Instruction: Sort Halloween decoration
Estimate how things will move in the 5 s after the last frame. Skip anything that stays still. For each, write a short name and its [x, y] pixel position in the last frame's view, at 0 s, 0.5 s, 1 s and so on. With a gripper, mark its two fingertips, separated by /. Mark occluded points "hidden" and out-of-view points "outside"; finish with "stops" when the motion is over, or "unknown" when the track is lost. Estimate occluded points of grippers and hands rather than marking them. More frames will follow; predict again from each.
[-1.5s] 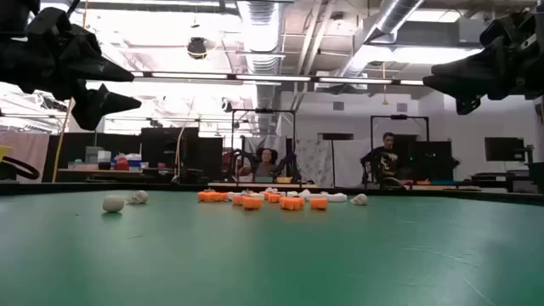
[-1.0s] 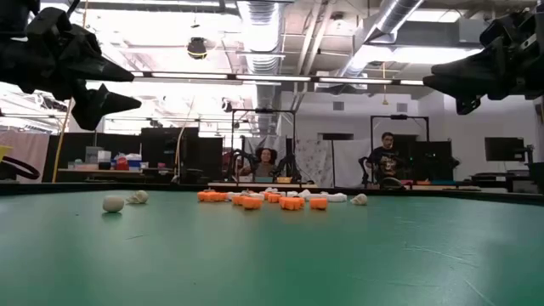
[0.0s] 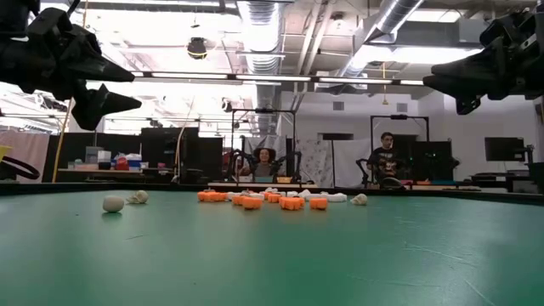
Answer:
robot's left gripper: [138, 101]/[130, 77] [138, 101]/[130, 75] [136, 104]/[133, 72] [139, 107]/[141, 78] [143, 25]/outside [137, 24]/outside [129, 34]/[133, 5] [129, 35]/[133, 6] [128, 38]/[132, 10] stops
robot's right gripper: [422, 85]/[416, 93] [421, 86]/[415, 94] [420, 82]/[416, 95] [415, 61]/[412, 77] [414, 11]/[412, 25] [371, 87]/[372, 95] [355, 180]/[356, 178] [352, 210]/[355, 207] [357, 209]/[358, 208] [364, 147]/[364, 148] [467, 67]/[467, 69]

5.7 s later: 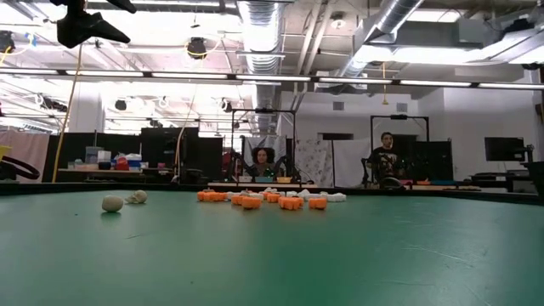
robot's left gripper: [129, 38]/[132, 11] [129, 38]/[132, 11] [129, 38]/[132, 11] [129, 38]/[132, 11] [129, 38]/[133, 11] [130, 40]/[135, 16] [128, 44]/[134, 21] stops
robot's right gripper: outside outside outside outside [351, 136]/[352, 140] [312, 135]/[314, 135] [320, 172]/[318, 170] [324, 194]/[322, 192] [325, 204]/[322, 201] stops

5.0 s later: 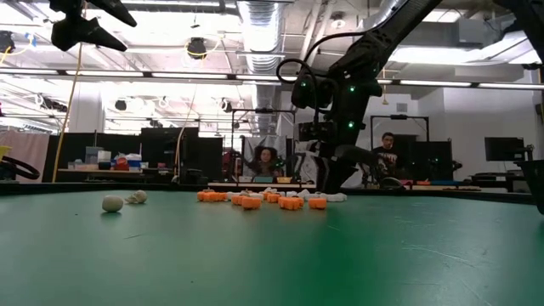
robot's right gripper: [324, 204]/[319, 200] [323, 203]/[321, 202] [320, 193]/[320, 193] [303, 159]/[303, 159] [316, 111]/[316, 111] outside outside outside outside outside outside

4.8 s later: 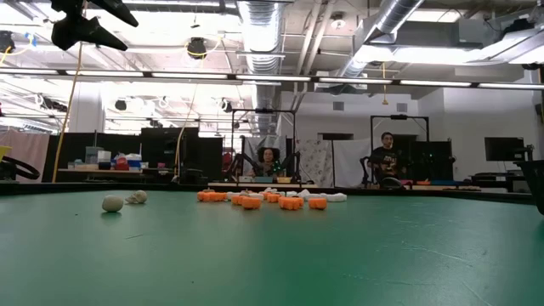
small white skull: [247, 195] [247, 195] [247, 195] [247, 195] [247, 195] [247, 195] [247, 195] [247, 195] [246, 195] [230, 196] [231, 196]
robot's right gripper: outside outside [288, 72]/[292, 82] [255, 140]/[264, 144] [242, 173]/[253, 175] [238, 173]/[250, 176] [227, 170]/[253, 176] [228, 183]/[252, 189] [223, 181]/[246, 187] [219, 200]/[242, 206] [229, 153]/[241, 157]

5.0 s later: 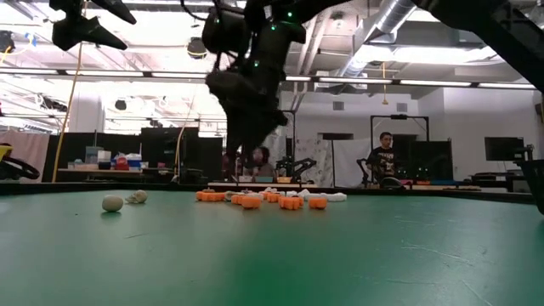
robot's right gripper: [229, 153]/[241, 157] [230, 178]/[238, 178] [224, 174]/[233, 175] [225, 174]/[235, 175] [231, 176]/[240, 177] [228, 191]/[236, 190] [221, 198]/[229, 197] [221, 201]/[228, 200] [227, 199]/[229, 199] [222, 161]/[224, 161] [255, 89]/[255, 92]

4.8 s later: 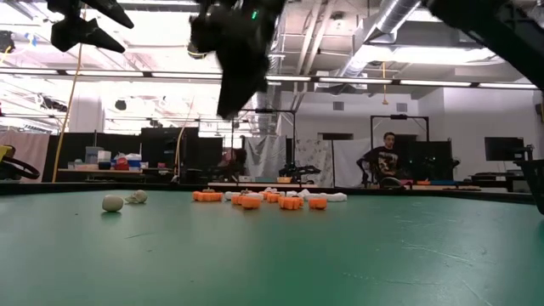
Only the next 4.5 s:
robot's right gripper: [228, 112]/[230, 114] [290, 51]/[290, 55] [323, 53]/[324, 58] outside outside outside outside [438, 65]/[440, 86] [230, 117]/[235, 124] [138, 144]/[145, 147]

